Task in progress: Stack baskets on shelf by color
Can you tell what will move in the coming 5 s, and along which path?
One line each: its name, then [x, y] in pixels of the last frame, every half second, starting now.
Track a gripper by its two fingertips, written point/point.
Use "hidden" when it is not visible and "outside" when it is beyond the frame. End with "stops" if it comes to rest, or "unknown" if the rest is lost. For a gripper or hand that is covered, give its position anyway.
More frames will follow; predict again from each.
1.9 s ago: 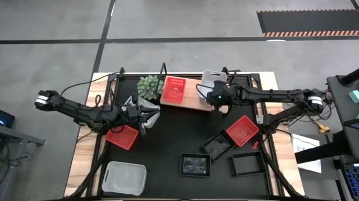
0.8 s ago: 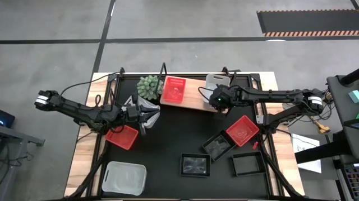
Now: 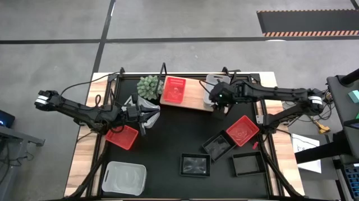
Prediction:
white plastic basket: [141, 111] [141, 111] [141, 111] [141, 111] [141, 111] [141, 111] [141, 111] [141, 111] [143, 112] [149, 115] [158, 120]
left gripper: [160, 109]/[160, 111] [163, 112]/[163, 114] [171, 125]/[171, 127] [166, 128]/[167, 132] [160, 122]/[162, 129] [154, 116]/[156, 126] [150, 114]/[154, 125] [149, 116]/[152, 124] [150, 120]/[152, 123] [152, 124]/[153, 126] [155, 127]/[156, 130]
right gripper: [215, 99]/[215, 106] [204, 119]/[206, 127] [210, 129]/[213, 136] [217, 128]/[220, 134] [222, 127]/[225, 134] [227, 126]/[230, 133] stops

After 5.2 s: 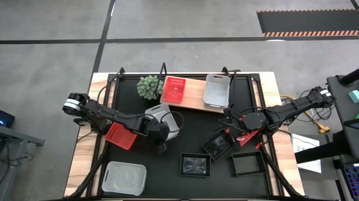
white plastic basket: [162, 122] [165, 126] [165, 126] [165, 126] [165, 126] [165, 126] [163, 126] [163, 126] [179, 112] [195, 98] [216, 85]
left gripper: [157, 129]/[158, 131] [164, 129]/[164, 137] [173, 128]/[172, 134] [166, 122]/[166, 127] [165, 121]/[165, 126] [160, 115]/[160, 120] stops
right gripper: [228, 126]/[232, 133] [217, 127]/[220, 134] [201, 128]/[203, 135] [186, 127]/[188, 135] [179, 125]/[182, 135] [178, 126]/[182, 136] [172, 130]/[177, 136] [173, 132]/[174, 134] [186, 123]/[188, 125] [200, 114]/[201, 116] [216, 101]/[217, 103]

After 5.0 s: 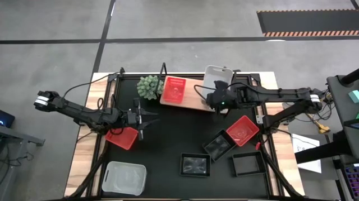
left gripper: [159, 114]/[159, 119] [159, 114]/[159, 119] [159, 114]/[159, 119] [159, 114]/[159, 119] [159, 114]/[159, 119] [159, 114]/[159, 119] [155, 119]/[157, 125] [150, 125]/[154, 131] [146, 131]/[151, 138] [134, 133]/[140, 139] [128, 134]/[135, 140]
right gripper: [216, 101]/[217, 103] [218, 100]/[218, 102] [217, 100]/[217, 103] [217, 102]/[217, 104] [217, 103]/[218, 105] [218, 101]/[219, 106] [219, 107]/[221, 113] [221, 116]/[223, 122] [223, 124]/[226, 131] stops

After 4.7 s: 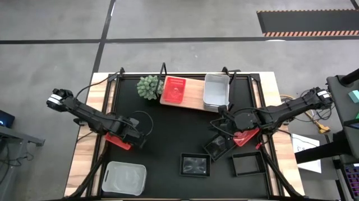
red plastic basket: [122, 135] [122, 135] [122, 135] [122, 135] [122, 136] [133, 129] [159, 125] [176, 115] [176, 94] [176, 91] [176, 88]
left gripper: [129, 133]/[135, 140] [128, 134]/[135, 140] [128, 136]/[134, 141] [129, 138]/[134, 142] [130, 139]/[133, 141] [139, 134]/[140, 136] [156, 131]/[156, 133] [168, 121]/[166, 123] [168, 99]/[167, 100] [168, 96]/[166, 97] [168, 92]/[166, 93]

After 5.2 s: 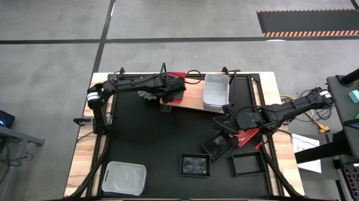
left gripper: [168, 91]/[165, 92] [167, 92]/[165, 93] [167, 92]/[165, 93] [167, 93]/[164, 94] [169, 93]/[163, 95] [173, 101]/[167, 104] [178, 113]/[175, 118] [177, 117]/[176, 119] [174, 113]/[174, 115] [169, 113]/[169, 114] [164, 112]/[164, 113]
right gripper: [225, 125]/[229, 132] [225, 125]/[229, 132] [225, 125]/[229, 132] [225, 125]/[229, 132] [225, 125]/[229, 132] [225, 125]/[229, 132] [225, 125]/[229, 132] [220, 130]/[224, 137] [212, 138]/[216, 145] [208, 141]/[213, 147] [205, 143]/[211, 147]

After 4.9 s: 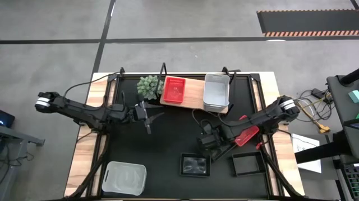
black basket: [219, 145] [219, 145] [219, 145] [214, 144] [206, 131] [197, 115] [193, 87] [194, 88] [194, 89] stops
right gripper: [205, 142]/[211, 147] [202, 143]/[209, 147] [202, 145]/[208, 147] [201, 146]/[204, 147] [195, 133]/[197, 134] [187, 117]/[189, 118] [183, 90]/[186, 91] [183, 92]/[186, 92] stops

